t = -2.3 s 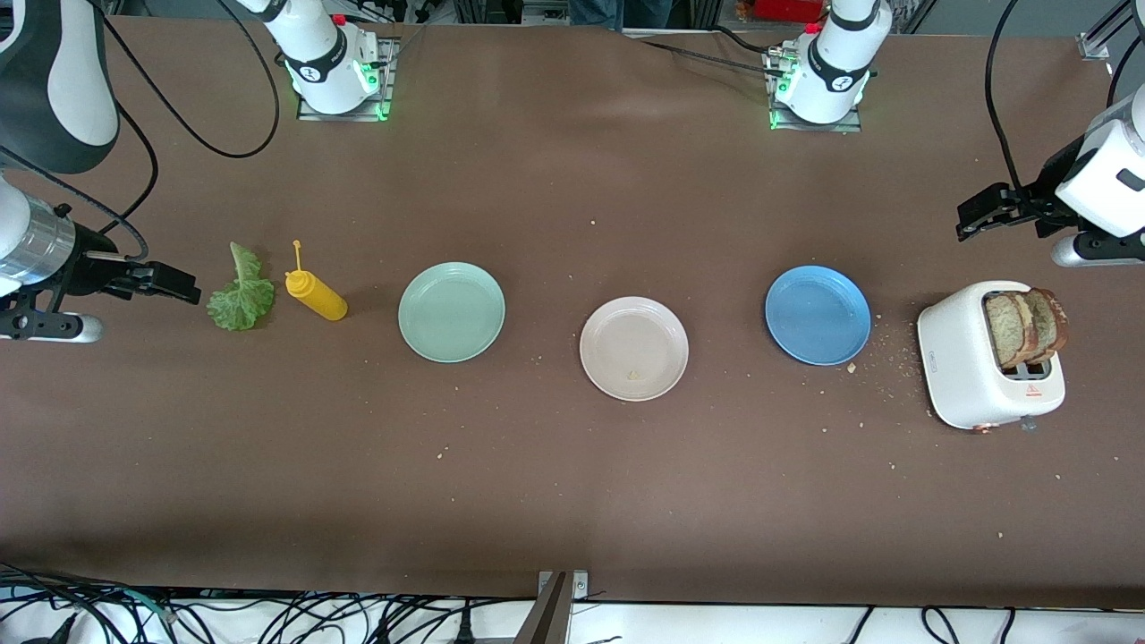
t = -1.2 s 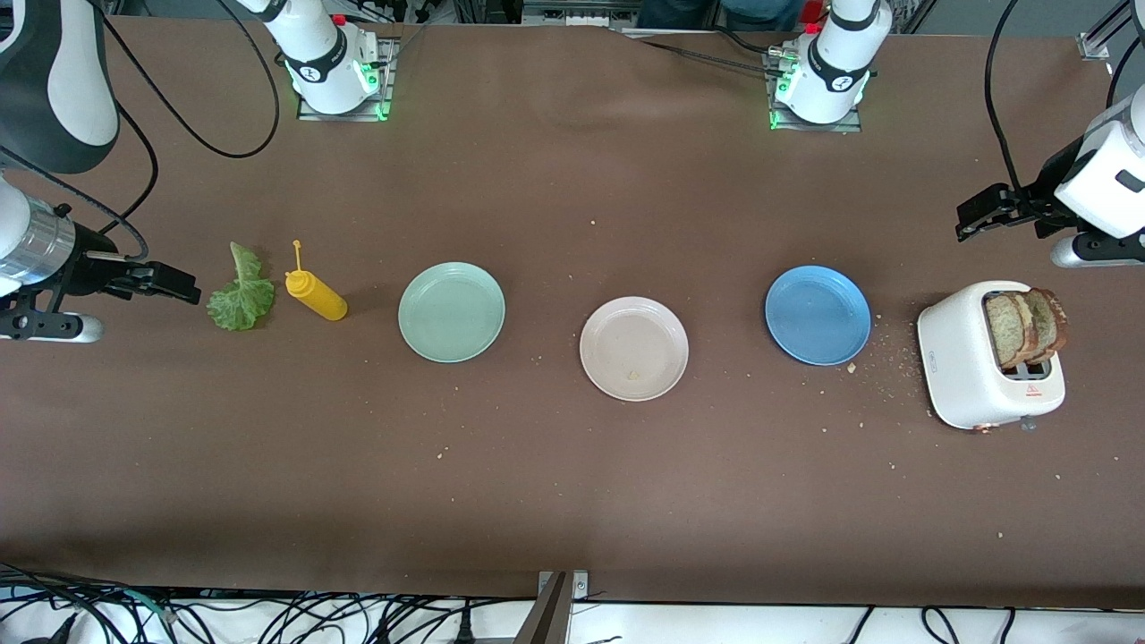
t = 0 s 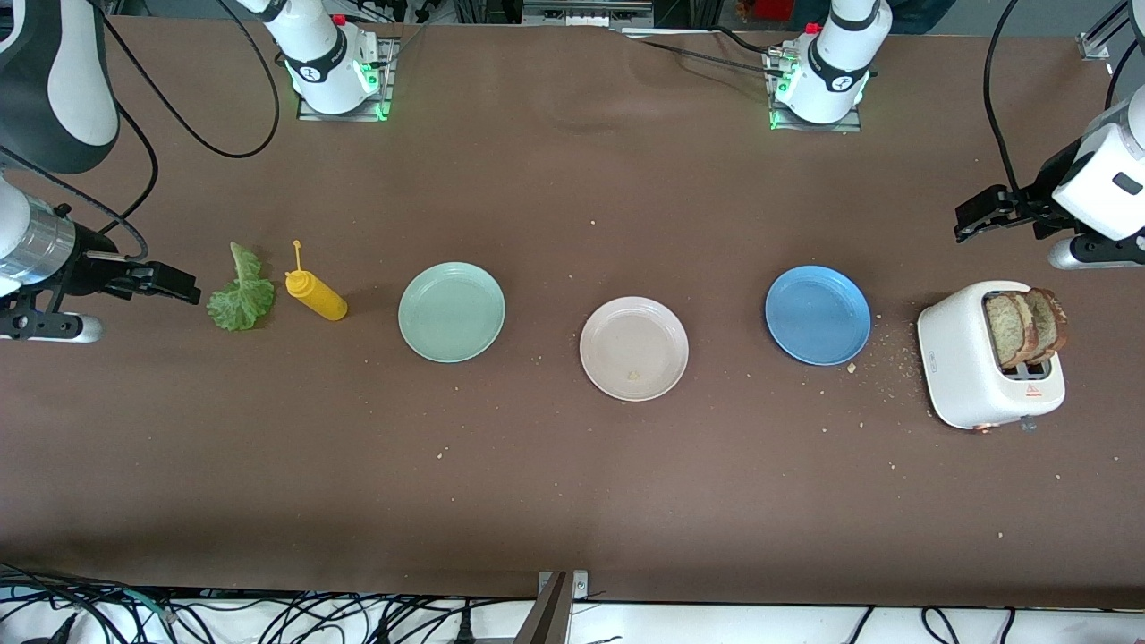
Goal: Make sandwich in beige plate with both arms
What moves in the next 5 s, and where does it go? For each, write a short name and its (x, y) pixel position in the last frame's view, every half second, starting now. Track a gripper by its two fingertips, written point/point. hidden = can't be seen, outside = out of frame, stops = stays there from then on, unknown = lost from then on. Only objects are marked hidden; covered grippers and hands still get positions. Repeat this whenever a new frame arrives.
slice of bread: (1009, 329) (1009, 329) (1009, 329) (1009, 329) (1009, 329) (1009, 329) (1009, 329) (1008, 329) (998, 331) (984, 334) (938, 338)
robot's left gripper: (960, 235)/(1033, 231) (960, 235)/(1033, 231) (959, 236)/(1031, 232) (971, 251)/(1043, 247) (994, 295)/(1061, 290) (989, 307)/(1049, 300) (986, 325)/(1043, 317) (988, 332)/(1024, 326) (1013, 327)/(1020, 326) (1050, 320)/(1056, 319) (943, 332)/(948, 332)

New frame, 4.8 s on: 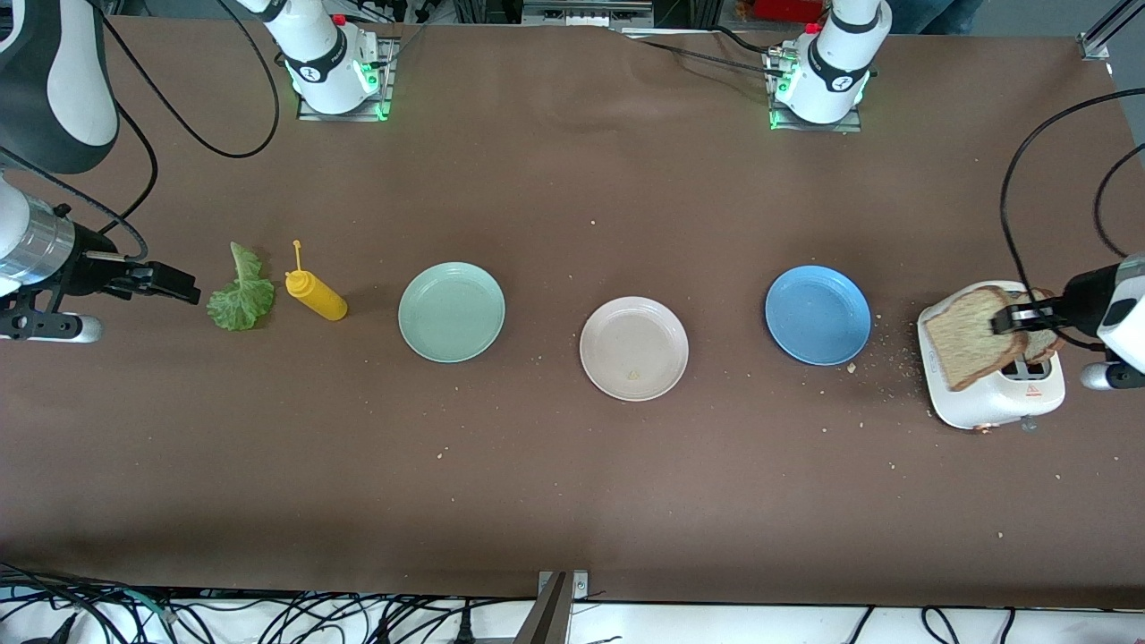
slice of bread: (975, 336) (876, 341) (777, 347) (694, 351) (676, 351) (657, 351) (650, 350) (645, 349) stops
robot's left gripper: (993, 326)/(999, 325) (837, 340)/(841, 340) (741, 347)/(744, 347) (713, 346)/(716, 346) (677, 353)/(680, 353) (673, 349)/(675, 350) (653, 331)/(655, 332) (647, 337)/(650, 338) (647, 345)/(663, 354) (687, 357)/(720, 368) (805, 373)/(844, 376)
robot's right gripper: (132, 294)/(194, 298) (133, 294)/(194, 298) (132, 294)/(193, 298) (129, 294)/(190, 299) (124, 301)/(185, 295) (128, 311)/(177, 289) (163, 314)/(197, 282) (207, 320)/(228, 280) (229, 316)/(238, 271) (260, 312)/(261, 265) (294, 317)/(292, 272)

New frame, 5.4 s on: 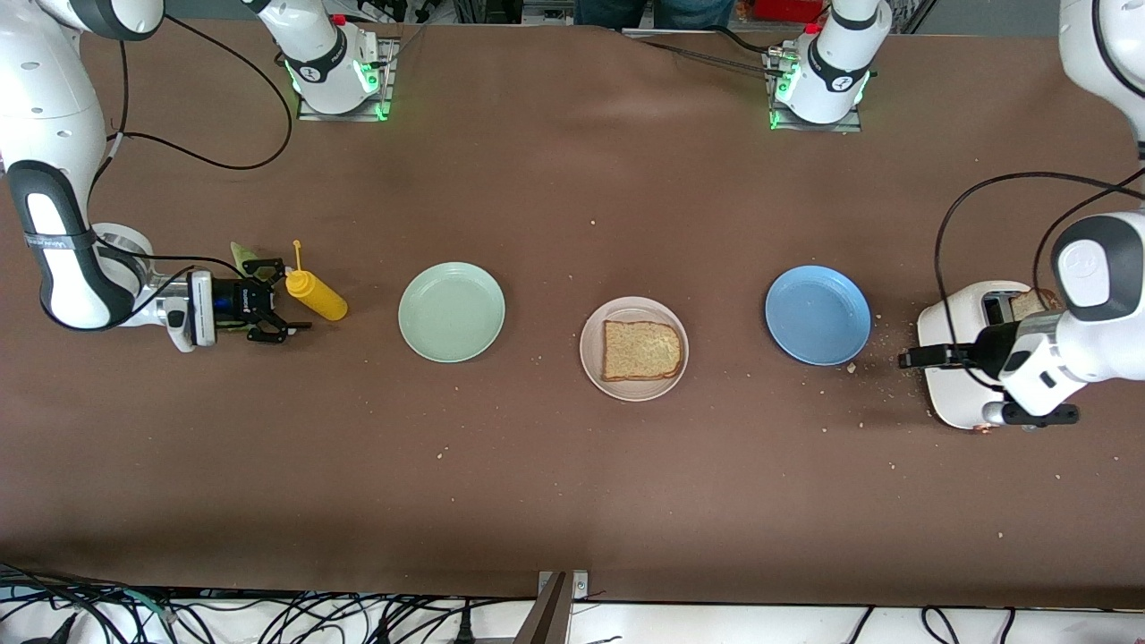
yellow mustard bottle: (317, 295) (317, 298) (323, 319) (368, 337) (413, 354) (458, 363) (507, 336) (543, 325) (530, 341) (517, 357) (461, 355)
robot's left gripper: (901, 361)/(946, 362) (938, 355)/(994, 352) (942, 349)/(1003, 344) (939, 342)/(1002, 338) (934, 343)/(998, 339) (933, 343)/(996, 340) (932, 343)/(995, 340) stops
robot's right gripper: (312, 322)/(310, 276) (326, 326)/(325, 282) (338, 331)/(338, 311) (351, 360)/(351, 355) (390, 370)/(391, 366) (434, 366)/(435, 361) (497, 341)/(498, 338) (539, 330)/(539, 327) (557, 338)/(557, 335) (524, 362)/(525, 358) (427, 353)/(429, 348)

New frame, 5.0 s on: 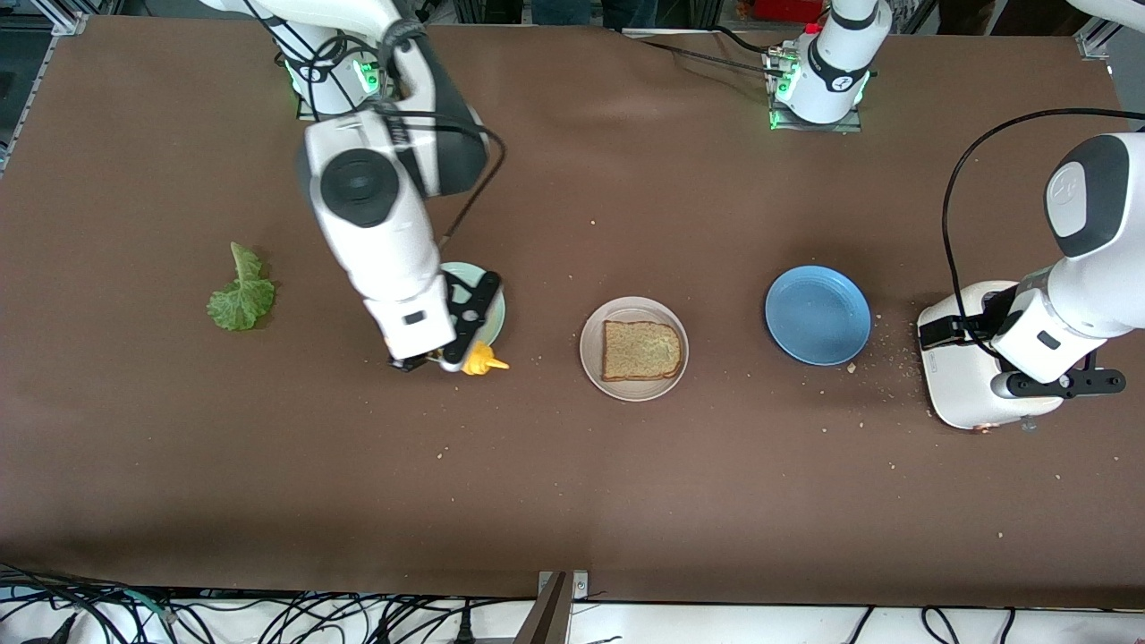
yellow mustard bottle: (467, 356) (378, 346) (318, 321) (291, 311) (290, 301) (315, 304) stops
robot's right gripper: (431, 354)/(434, 350) (360, 348)/(362, 343) (312, 331)/(312, 326) (295, 323)/(295, 318) (305, 307)/(306, 303) (332, 310)/(332, 307) (339, 314)/(340, 310) (335, 324)/(338, 299) (301, 332)/(306, 292) (218, 334)/(222, 291) (162, 332)/(169, 284)

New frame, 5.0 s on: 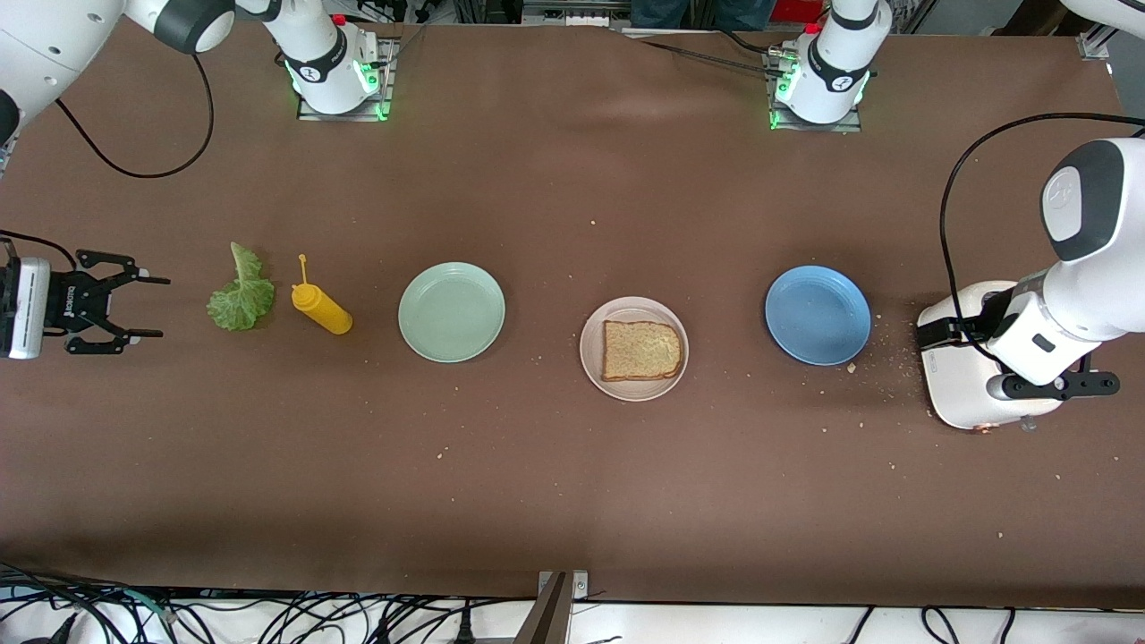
green lettuce leaf: (241, 292) (241, 292) (241, 292) (241, 292) (241, 292) (241, 292) (241, 292) (241, 293) (233, 300) (185, 312) (186, 320)
robot's right gripper: (164, 331)/(170, 283) (171, 330)/(178, 283) (142, 322)/(163, 276) (92, 301)/(144, 265) (133, 301)/(190, 293) (204, 301)/(252, 298) (218, 283)/(264, 278) (234, 287)/(270, 282) (242, 290)/(249, 289) (183, 297)/(189, 296) (218, 312)/(224, 310)

